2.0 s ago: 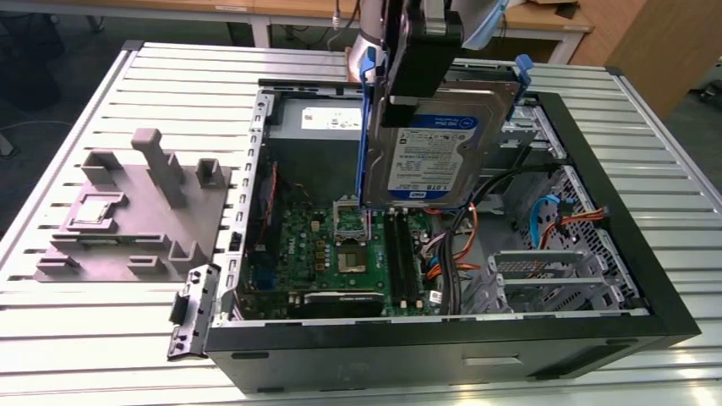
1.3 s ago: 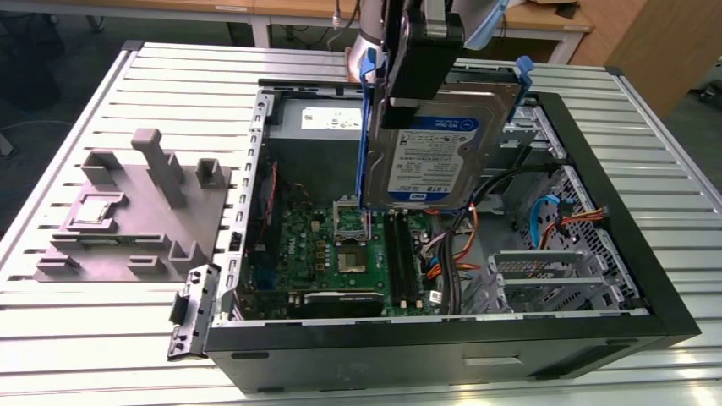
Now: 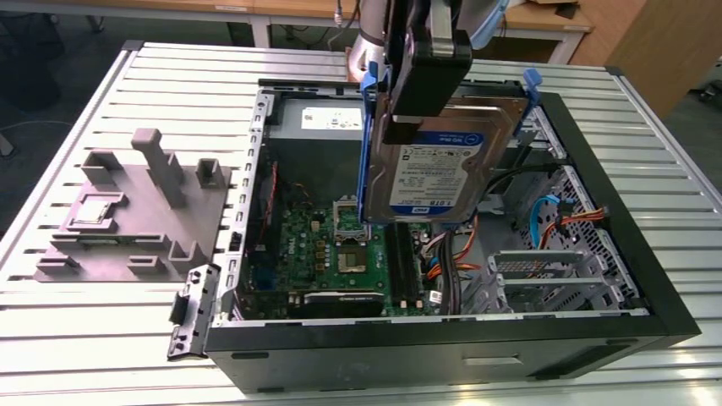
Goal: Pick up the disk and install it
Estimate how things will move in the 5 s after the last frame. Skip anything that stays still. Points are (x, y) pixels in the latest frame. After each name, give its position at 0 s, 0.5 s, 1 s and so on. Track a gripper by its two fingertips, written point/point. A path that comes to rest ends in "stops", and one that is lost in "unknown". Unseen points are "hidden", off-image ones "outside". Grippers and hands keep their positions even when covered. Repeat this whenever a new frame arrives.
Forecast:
hard disk in blue caddy: (439, 158) (440, 163) (441, 165) (441, 166) (443, 168) (449, 171) (464, 172) (473, 173) (473, 173) (474, 176) (480, 178)
gripper: (394, 114)/(397, 138) (394, 114)/(397, 138) (395, 121)/(398, 145) (395, 121)/(398, 146) (396, 124)/(399, 149) (403, 127)/(407, 152) (423, 128)/(428, 153) (429, 128)/(434, 153) (429, 128)/(434, 153) (429, 131)/(434, 157) (436, 132)/(442, 158)

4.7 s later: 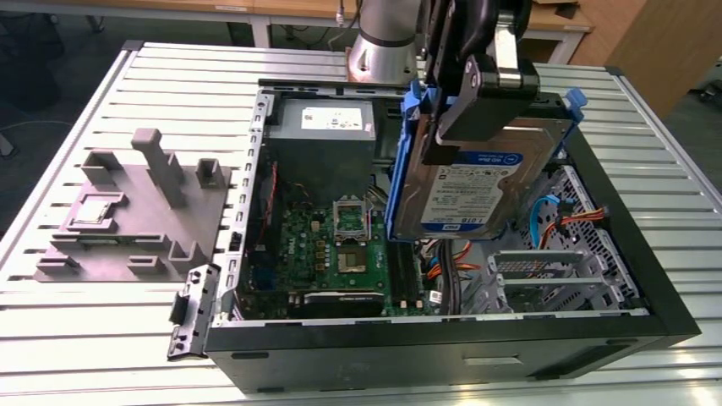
hard disk in blue caddy: (475, 177) (484, 178) (493, 179) (500, 179) (500, 179) (500, 180) (502, 180) (507, 183) (516, 186) (524, 190) (533, 193)
gripper: (430, 132)/(435, 157) (441, 133)/(447, 158) (452, 133)/(458, 159) (456, 134)/(462, 159) (456, 134)/(463, 159) (457, 134)/(463, 159) (457, 134)/(464, 159) (465, 136)/(472, 161) (474, 138)/(482, 164) (480, 146)/(489, 172) (494, 148)/(503, 174)

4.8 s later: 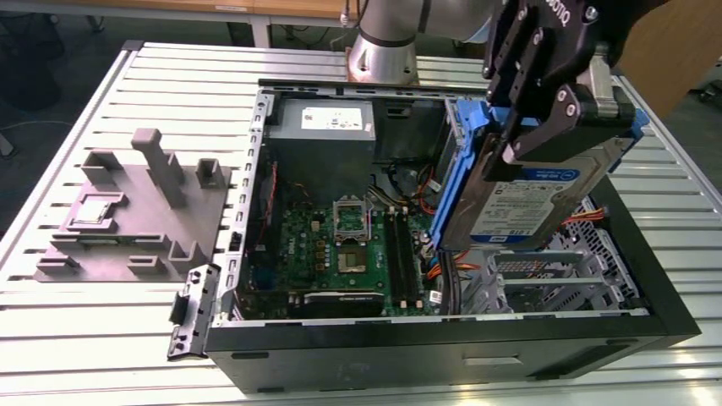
hard disk in blue caddy: (529, 192) (540, 195) (550, 198) (561, 201) (568, 203) (569, 203) (570, 203) (570, 203) (574, 204) (581, 205) (590, 208)
gripper: (487, 147)/(496, 174) (504, 149)/(513, 175) (517, 152)/(527, 178) (525, 158)/(536, 185) (529, 159)/(540, 186) (530, 159)/(541, 186) (531, 159)/(542, 186) (531, 159)/(542, 186) (535, 160)/(546, 186) (545, 162)/(557, 188) (556, 165)/(568, 191)

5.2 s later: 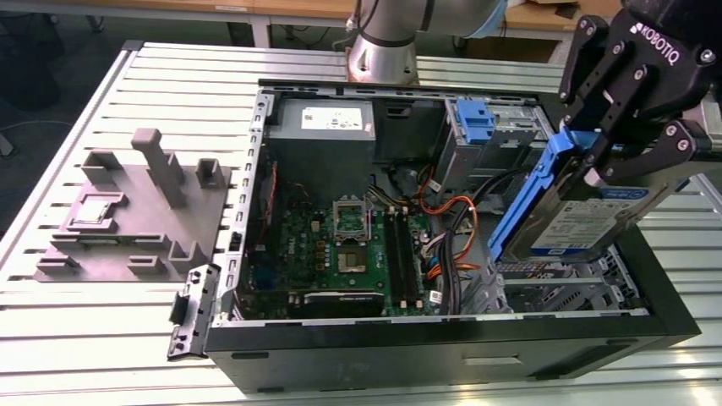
hard disk in blue caddy: (593, 209) (595, 211) (594, 215) (594, 217) (595, 218) (596, 218) (598, 217) stops
gripper: (558, 167)/(571, 193) (563, 171)/(575, 197) (561, 177)/(573, 203) (566, 179)/(578, 205) (569, 180)/(581, 205) (569, 179)/(582, 204) (571, 176)/(584, 202) (574, 176)/(587, 202) (577, 177)/(590, 203) stops

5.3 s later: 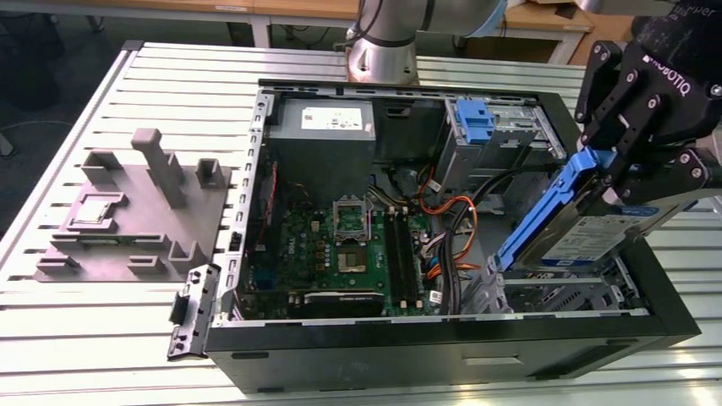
hard disk in blue caddy: (602, 221) (600, 223) (596, 225) (595, 227) (593, 228) (592, 229) (591, 230) (571, 248) (546, 271) (526, 289) (526, 289)
gripper: (577, 182)/(591, 209) (572, 185)/(585, 211) (570, 188)/(583, 214) (569, 190)/(581, 215) (568, 191)/(580, 217) (566, 193)/(578, 219) (566, 193)/(578, 219) (565, 189)/(580, 222) (561, 190)/(578, 229) (558, 204)/(569, 229) (556, 218)/(559, 226)

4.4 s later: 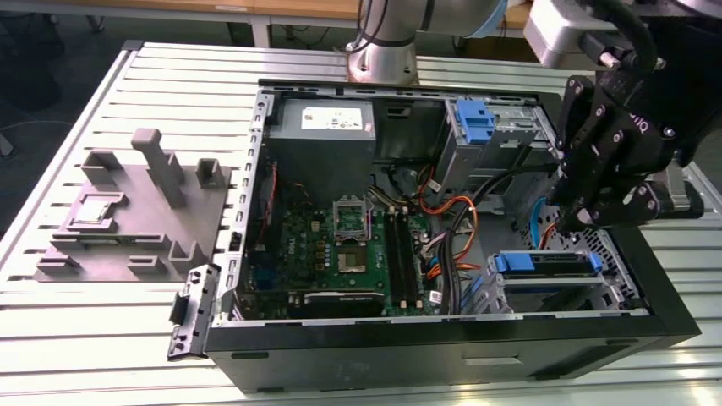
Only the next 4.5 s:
gripper: (558, 201)/(571, 229) (557, 217)/(560, 225) (554, 227)/(554, 227) (549, 231)/(549, 231) (546, 233)/(546, 233) (545, 230)/(545, 230) (545, 230)/(545, 230) (545, 230)/(545, 230) (557, 229)/(557, 230) (557, 229)/(557, 229)

